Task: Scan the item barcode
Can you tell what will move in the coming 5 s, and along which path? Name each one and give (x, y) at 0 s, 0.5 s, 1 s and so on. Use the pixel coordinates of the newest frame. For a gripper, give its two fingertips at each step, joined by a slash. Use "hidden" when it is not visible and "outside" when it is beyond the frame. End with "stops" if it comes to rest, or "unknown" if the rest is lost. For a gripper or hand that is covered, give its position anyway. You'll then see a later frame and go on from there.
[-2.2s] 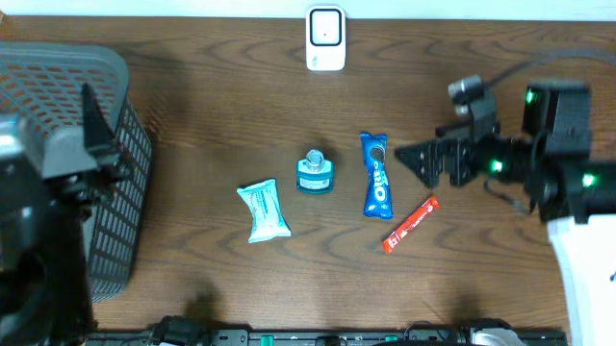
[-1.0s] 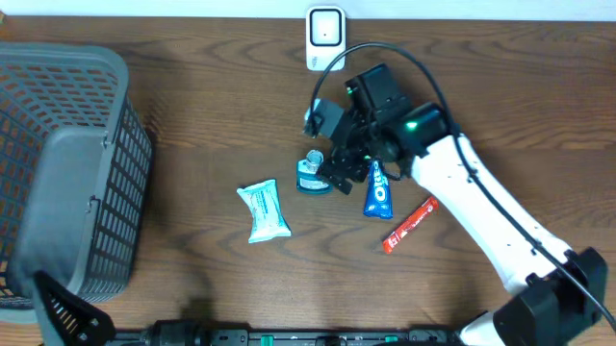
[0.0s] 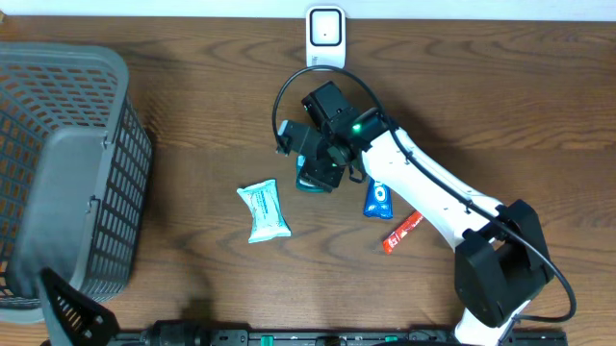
teal mouthwash bottle: (315, 173) (317, 176) (318, 179) (313, 180) (322, 160) hidden hidden (350, 12) (336, 15) (333, 12) (338, 20)
robot's left gripper: outside/(46, 266) outside/(31, 306) outside/(39, 298) outside/(47, 291) (66, 208)/(145, 201) (132, 183)/(192, 184) (153, 191)/(207, 192) (158, 197)/(210, 197) (159, 200)/(211, 200) (166, 212)/(216, 211) (169, 220)/(218, 217)
robot's right gripper: (306, 180)/(316, 155) (306, 172)/(312, 159) (304, 179)/(311, 168) (305, 180)/(313, 170) (315, 161)/(324, 150) (328, 99)/(338, 87) (341, 34)/(353, 23) (338, 13)/(349, 3) (323, 25)/(331, 15) (321, 17)/(329, 7) (326, 30)/(333, 21)

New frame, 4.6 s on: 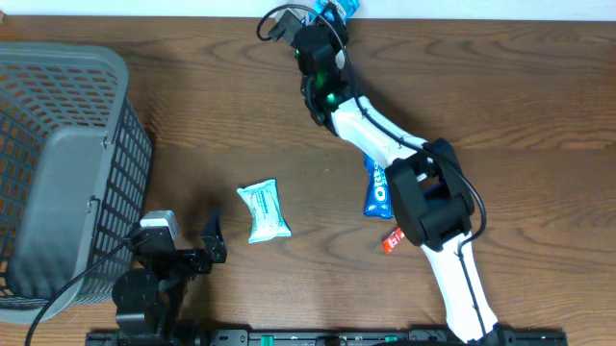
teal mouthwash bottle: (333, 12) (340, 22) (385, 23) (537, 52) (597, 115) hidden hidden hidden hidden hidden hidden
robot's left gripper: (166, 213)/(216, 211) (171, 226)/(219, 222) (179, 258)/(225, 252) stops
robot's right gripper: (322, 19)/(329, 9) (329, 30)/(336, 21) (379, 26)/(386, 18) (533, 48)/(542, 40) (598, 115)/(611, 108) outside (553, 104)/(607, 104) (387, 122)/(430, 118) (348, 162)/(394, 152) (355, 177)/(393, 167) (369, 179)/(394, 172)

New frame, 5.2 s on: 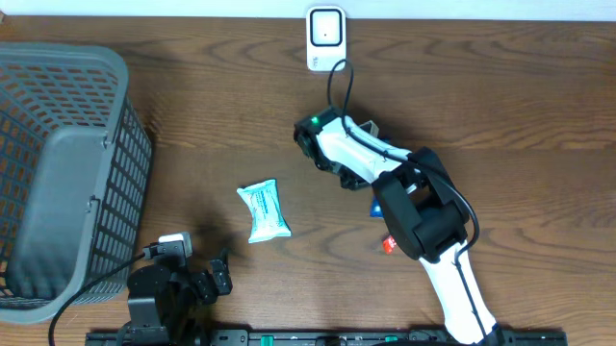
blue Oreo pack: (383, 175) (368, 180) (312, 181) (292, 166) (284, 154) (288, 136) (302, 113) (322, 88) (321, 74) (319, 59) (402, 64)
robot's right gripper: (382, 180)/(395, 177) (377, 182)/(377, 182) (300, 183)/(300, 183) (281, 159)/(281, 159) (280, 159)/(280, 159) (276, 158)/(276, 158) (294, 119)/(294, 119) (312, 80)/(312, 80) (307, 39)/(307, 39) (310, 36)/(310, 36) (351, 55)/(351, 55)

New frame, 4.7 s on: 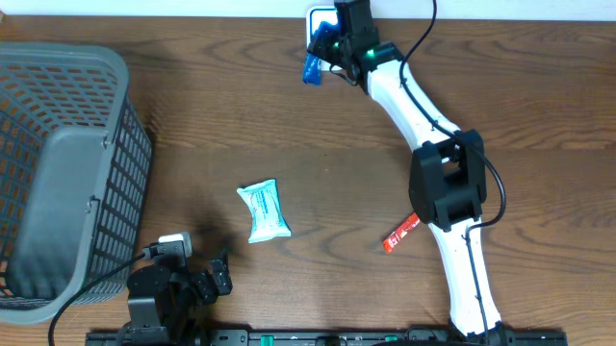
blue Oreo pack: (319, 53) (457, 71) (566, 116) (593, 150) (580, 161) stops
red stick sachet: (410, 224) (410, 224) (410, 224) (410, 224) (410, 224) (410, 224) (410, 224) (402, 218) (361, 186) (327, 165) (309, 164)
robot's right gripper: (316, 42)/(316, 42) (432, 53)/(432, 53) (599, 96)/(599, 96) (607, 153)/(612, 155) (559, 87)/(614, 112) (421, 148)/(457, 170) (401, 207)/(423, 228) (402, 218)/(413, 229) (384, 215)/(384, 215) (321, 163)/(321, 163) (306, 169)/(306, 169)

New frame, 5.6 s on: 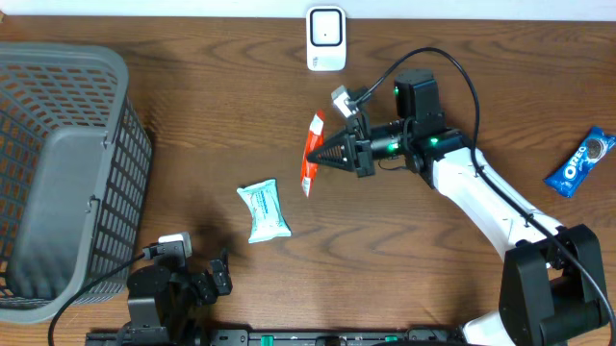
red stick sachet: (312, 153) (310, 106) hidden hidden hidden (523, 123) (547, 154) (552, 161) stops
robot's right gripper: (307, 156)/(307, 156) (307, 110)/(307, 110) (315, 29)/(315, 29) (329, 11)/(329, 11) (406, 72)/(406, 72) (523, 110)/(523, 110) (551, 152)/(565, 159) (454, 93)/(504, 103) (300, 142)/(345, 129) (254, 194)/(287, 174) (244, 219)/(277, 197)

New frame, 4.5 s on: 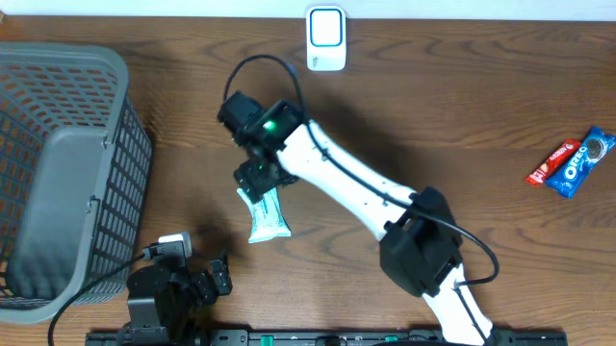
mint wipes packet: (264, 210) (264, 210) (276, 206) (288, 201) (294, 157) (286, 146) (275, 153) (275, 153) (301, 155) (315, 90) hidden
robot's right gripper: (254, 194)/(287, 174) (244, 219)/(277, 197) (268, 207)/(269, 206) (283, 213)/(285, 212) (280, 154)/(281, 154) (275, 144)/(276, 147) (265, 152)/(267, 155) (265, 153)/(266, 155) (297, 160)/(300, 161) (305, 82)/(308, 82) (327, 10)/(329, 10)

